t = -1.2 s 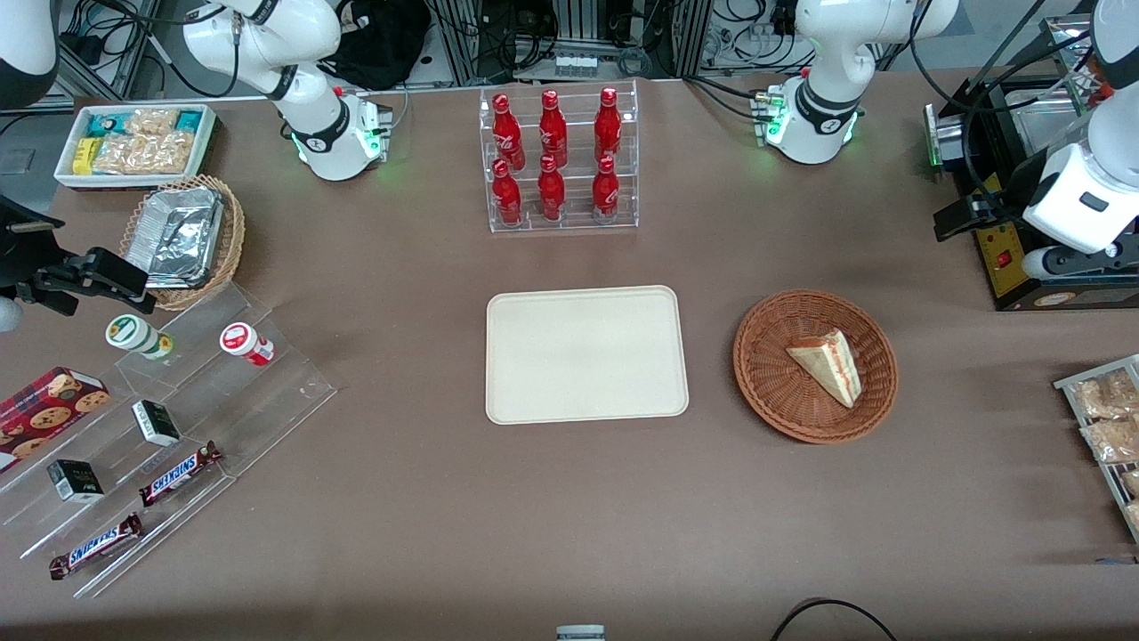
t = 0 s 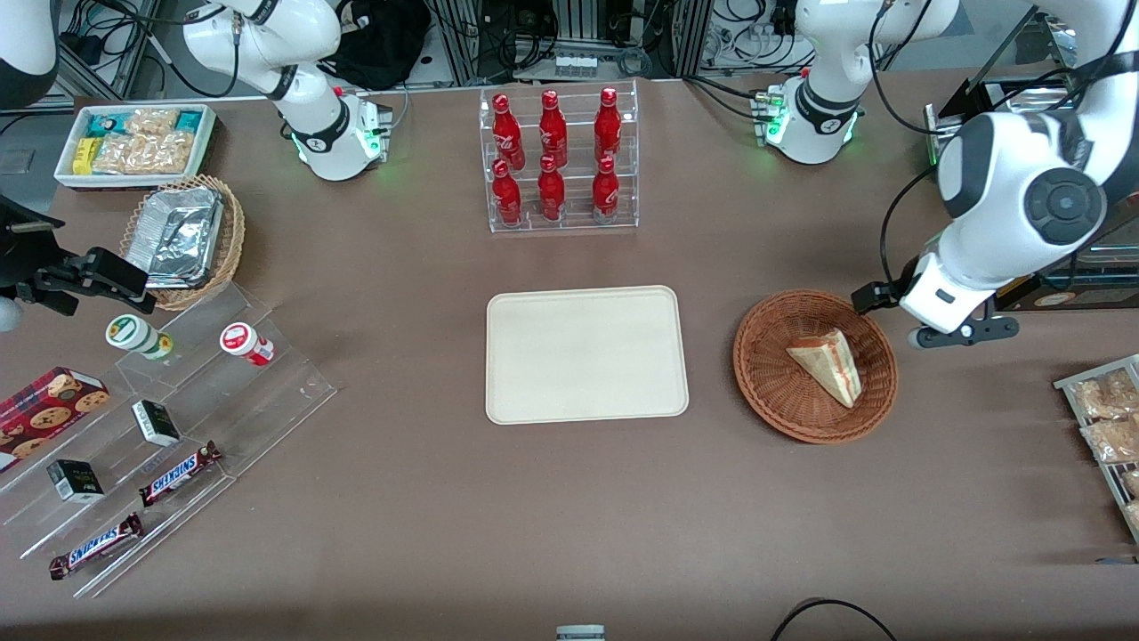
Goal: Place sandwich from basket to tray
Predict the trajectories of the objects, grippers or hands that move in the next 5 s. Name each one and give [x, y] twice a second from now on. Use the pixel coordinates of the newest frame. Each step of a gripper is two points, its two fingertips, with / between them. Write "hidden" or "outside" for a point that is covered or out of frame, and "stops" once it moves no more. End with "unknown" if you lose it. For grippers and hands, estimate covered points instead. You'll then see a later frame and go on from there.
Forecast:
triangular sandwich: [828, 365] [828, 365] [828, 365] [828, 365] [831, 362] [822, 359] [763, 360] [675, 363] [625, 357] [601, 355] [598, 357]
gripper: [862, 310]/[918, 301] [835, 330]/[883, 314] [830, 358]/[864, 327] [819, 371]/[846, 335] [821, 357]/[836, 337] [832, 346]/[837, 340] [752, 332]/[760, 329] [671, 337]/[679, 335] [608, 333]/[615, 331] [593, 334]/[600, 332] [590, 339]/[604, 336]

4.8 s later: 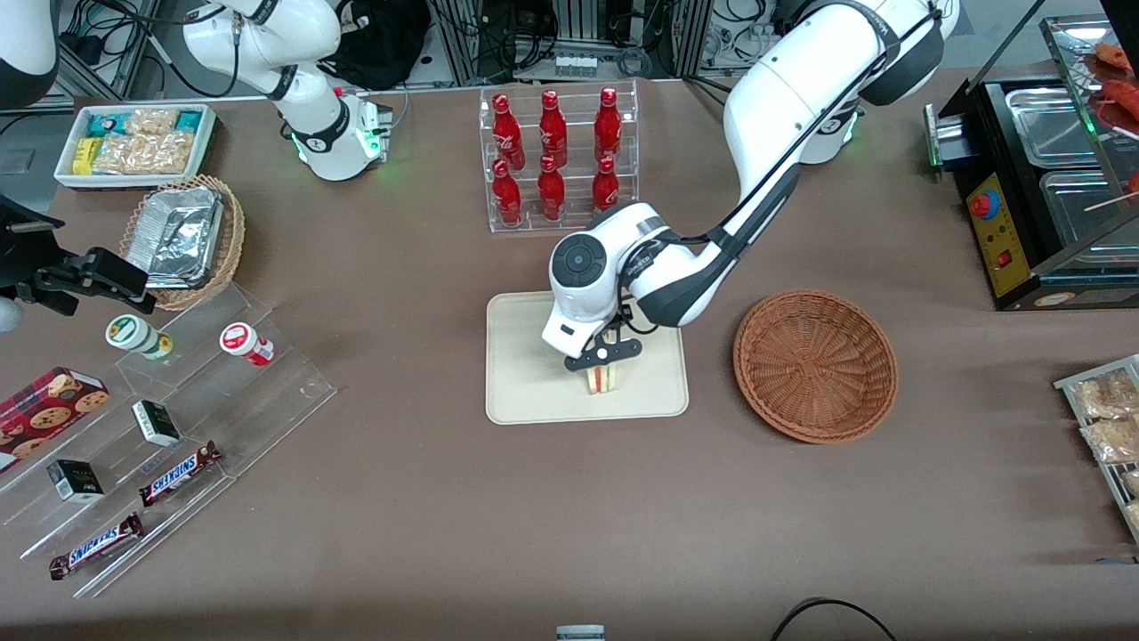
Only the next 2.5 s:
gripper: [594, 336]/[601, 334] [578, 344]/[610, 335] [607, 344]/[658, 326] [690, 366]/[743, 342] [774, 358]/[830, 336] [815, 297]/[877, 282]

